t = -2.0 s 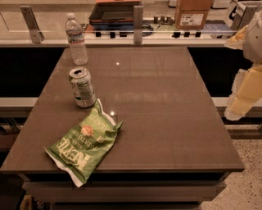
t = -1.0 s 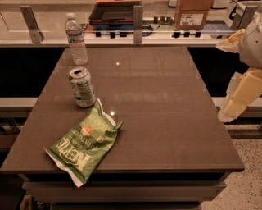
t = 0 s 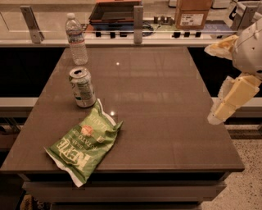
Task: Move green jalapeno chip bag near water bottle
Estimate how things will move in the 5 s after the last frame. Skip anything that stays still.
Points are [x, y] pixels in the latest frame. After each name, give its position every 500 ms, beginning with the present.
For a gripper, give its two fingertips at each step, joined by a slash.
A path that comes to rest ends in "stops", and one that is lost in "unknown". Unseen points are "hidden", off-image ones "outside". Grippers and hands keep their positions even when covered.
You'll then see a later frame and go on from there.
robot gripper: [205, 50]/[212, 121] [197, 52]/[204, 122] [170, 62]/[180, 127] [147, 76]/[158, 137] [131, 83]/[143, 142] [119, 85]/[131, 145] [107, 87]/[120, 147] [102, 89]/[114, 149] [99, 90]/[111, 150] [97, 92]/[108, 151] [95, 93]/[107, 152]

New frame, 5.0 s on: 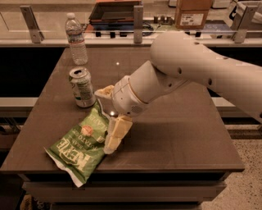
green jalapeno chip bag: [85, 142] [84, 141] [82, 139] [81, 137] [80, 135] [91, 131] [108, 125] [125, 119] [144, 110] [156, 96] [164, 80]
robot gripper: [95, 93]/[107, 152] [94, 104]/[102, 145] [93, 115]/[96, 138] [91, 123]/[92, 133] [91, 126]/[90, 132] [102, 122]/[101, 128] [118, 117]/[117, 123] [134, 112]/[133, 116] [151, 103]/[151, 108] [162, 90]/[162, 94] [170, 73]/[170, 78]

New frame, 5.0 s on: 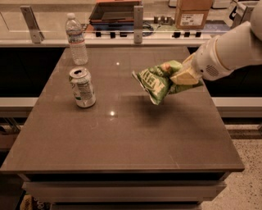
green jalapeno chip bag: [164, 80] [165, 61] [163, 45] [154, 42] [151, 43] [137, 46] [123, 48] [118, 51] [112, 55] [108, 57] [106, 58]
robot gripper: [170, 73]/[170, 78] [171, 55]/[170, 59] [167, 39]/[167, 43] [159, 35]/[159, 39] [156, 36]/[155, 41] [142, 39]/[142, 43] [128, 41]/[128, 44] [122, 44]/[122, 48] [116, 47]/[116, 51] [112, 50]/[112, 53] [110, 51]/[110, 54]

